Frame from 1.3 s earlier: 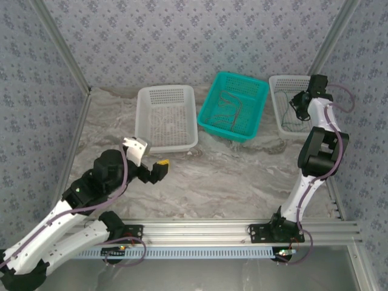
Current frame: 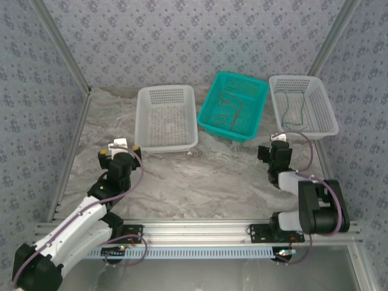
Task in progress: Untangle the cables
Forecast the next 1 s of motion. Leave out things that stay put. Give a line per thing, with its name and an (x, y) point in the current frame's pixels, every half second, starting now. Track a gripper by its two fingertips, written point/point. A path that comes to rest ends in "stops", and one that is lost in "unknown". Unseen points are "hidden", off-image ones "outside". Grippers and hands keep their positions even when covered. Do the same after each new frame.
robot's right gripper: (265, 147)/(283, 149) (261, 140)/(282, 142) (260, 139)/(281, 141)

